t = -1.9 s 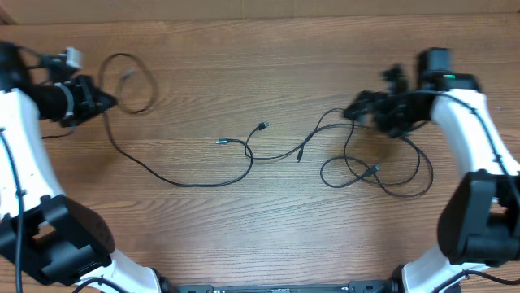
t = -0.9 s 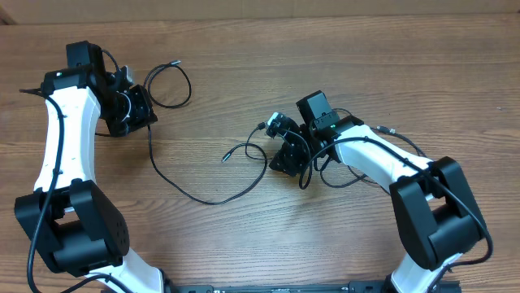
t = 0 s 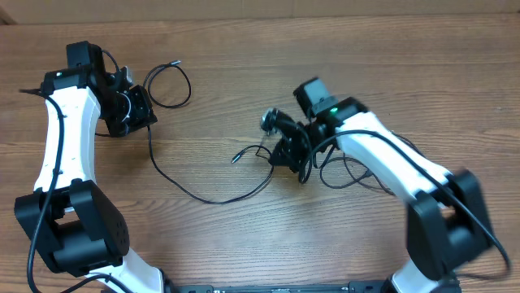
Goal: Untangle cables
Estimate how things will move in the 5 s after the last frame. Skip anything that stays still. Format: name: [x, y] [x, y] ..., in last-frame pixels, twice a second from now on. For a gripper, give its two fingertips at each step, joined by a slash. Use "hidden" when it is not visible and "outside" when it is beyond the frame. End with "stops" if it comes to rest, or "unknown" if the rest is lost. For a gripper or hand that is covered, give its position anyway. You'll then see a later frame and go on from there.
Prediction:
long black cable with silver plugs: [200, 143] [202, 144] [215, 147] [232, 150] [231, 147] [230, 144] [234, 143] [249, 145] [255, 153] stops
black USB cable: [343, 151] [352, 150] [356, 153] [355, 159] stops
robot's left gripper: [156, 120]/[157, 120] [156, 120]/[156, 120] [189, 126]/[189, 126] [209, 129]/[209, 129] [211, 124]/[212, 124] [215, 124]/[215, 124] [219, 137]/[219, 137] [241, 146]/[242, 146] [231, 180]/[233, 181] [212, 182]/[245, 174] [213, 176]/[242, 158]
robot's right gripper: [272, 160]/[272, 160] [294, 124]/[294, 124] [355, 111]/[384, 111] [302, 139]/[326, 146] [278, 172]/[303, 191] [263, 181]/[270, 189] [277, 148]/[277, 148] [268, 148]/[284, 158] [281, 154]/[307, 164] [280, 149]/[310, 142] [269, 144]/[297, 133]

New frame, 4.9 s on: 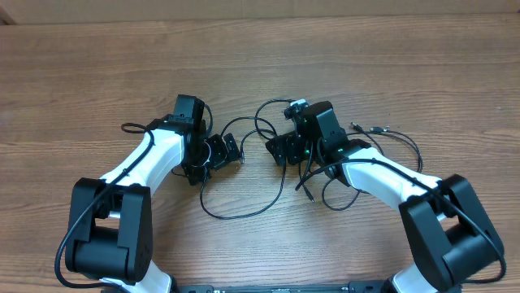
long black cable with silver plugs: [251, 155] [251, 150] [254, 154] [254, 164] [252, 164] [250, 163] [284, 105] [426, 59] [498, 112] [506, 138] [504, 145]
robot's left gripper: [212, 176]/[242, 158] [217, 176]/[243, 160] [203, 123]/[236, 111] [202, 115]/[236, 104] stops
robot's right gripper: [270, 145]/[298, 134] [275, 127]/[283, 127] [287, 145]/[287, 145] [276, 160]/[308, 163] [279, 158]/[295, 157] [275, 158]/[279, 158] [300, 104]/[300, 104] [469, 22]/[469, 22] outside outside outside

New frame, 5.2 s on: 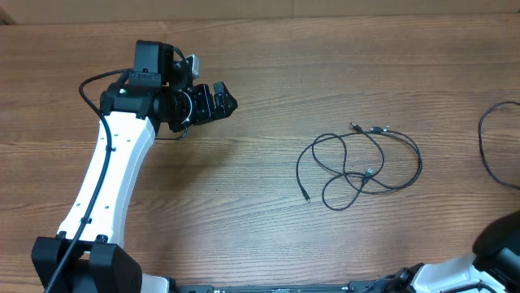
black USB cable: [355, 159] [355, 159] [355, 159] [355, 159] [355, 159] [355, 159] [355, 150] [351, 144] [343, 144] [335, 143] [333, 142]
thin black USB cable: [374, 171] [374, 171] [374, 171] [374, 171] [374, 171] [374, 172] [372, 170] [372, 161] [373, 142] [374, 122] [369, 118]
robot's right gripper: outside [373, 129]/[401, 154] [338, 155]/[357, 173] [338, 156]/[365, 161] [334, 153]/[365, 153] [321, 175]/[342, 166] [330, 157]/[330, 157] [359, 35]/[359, 35] [395, 4]/[395, 4] [417, 77]/[417, 77] [354, 94]/[358, 94]

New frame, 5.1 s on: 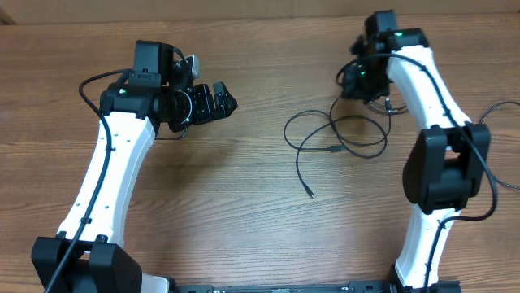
black USB cable: [333, 142] [333, 142] [333, 142] [331, 144] [331, 144] [324, 128] [322, 113] [325, 103] [320, 93] [321, 91] [325, 92]
thin black USB cable: [368, 118] [368, 118] [373, 115] [375, 115] [375, 116] [365, 112] [354, 107] [344, 101] [337, 100] [343, 119] [348, 125]
robot's left gripper: [202, 116]/[236, 105] [202, 116]/[236, 105] [202, 116]/[236, 105] [202, 116]/[236, 105] [202, 116]/[236, 105] [202, 116]/[236, 105] [202, 116]/[236, 104] [206, 93]/[239, 83] [256, 92]/[283, 69] [336, 136]/[348, 103] [337, 150]/[353, 121]
robot's right gripper: [342, 97]/[354, 97] [319, 123]/[342, 113] [310, 119]/[328, 107] [311, 125]/[318, 120] [316, 125]/[324, 119] [317, 104]/[317, 104] [350, 33]/[350, 33] [352, 4]/[352, 4] [334, 2]/[334, 2] [335, 12]/[335, 12] [340, 10]/[340, 10]

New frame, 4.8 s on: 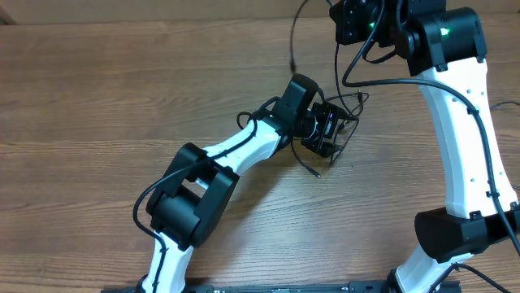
black USB cable: [321, 91] [331, 94] [335, 99] [324, 114] [313, 129] [313, 129] [313, 129] [313, 129] [313, 129] [313, 128] [311, 125]
thin black USB cable: [346, 122] [350, 129] [356, 132] [355, 133] [355, 135] [355, 135] [355, 135] [355, 135] [355, 135] [355, 135] [365, 114]
robot's left gripper: [343, 145]/[353, 119] [318, 119]/[332, 97] [332, 123]/[359, 123] [330, 137]/[365, 153] [292, 130]/[327, 139] [279, 141]/[314, 148] [278, 140]/[313, 146] [275, 136]/[311, 141] [272, 134]/[302, 138] [281, 130]/[303, 133] [291, 141]/[291, 141]
robot's right gripper: [335, 15]/[335, 15] [366, 9]/[366, 9] [375, 10]/[376, 10] [374, 16]/[382, 17] [388, 64]/[415, 76] [360, 108]/[381, 120] [356, 115]/[373, 125] [359, 118]/[367, 124] [359, 121]/[366, 126] [358, 126]/[364, 130] [363, 122]/[363, 122]

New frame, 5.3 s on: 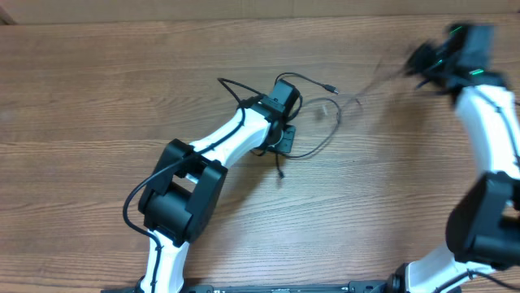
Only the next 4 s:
black USB cable: [305, 120] [257, 126] [257, 126] [257, 126] [257, 126] [258, 125] [269, 126] [285, 131] [282, 132]
thin black USB cable: [380, 83] [497, 49] [497, 66] [495, 57] [474, 63] [469, 67] stops
robot's left gripper: [274, 146]/[275, 146] [222, 144]/[222, 144] [221, 144]/[222, 144] [223, 142]/[223, 142] [223, 141]/[223, 141] [225, 140]/[225, 140] [243, 138]/[243, 138] [245, 142]/[259, 139] [181, 104]/[219, 90]
robot's right gripper: [420, 54]/[420, 54] outside outside outside [502, 42]/[502, 42] [469, 47]/[494, 73] [446, 51]/[472, 79] [356, 66]/[388, 83] [300, 75]/[330, 68]

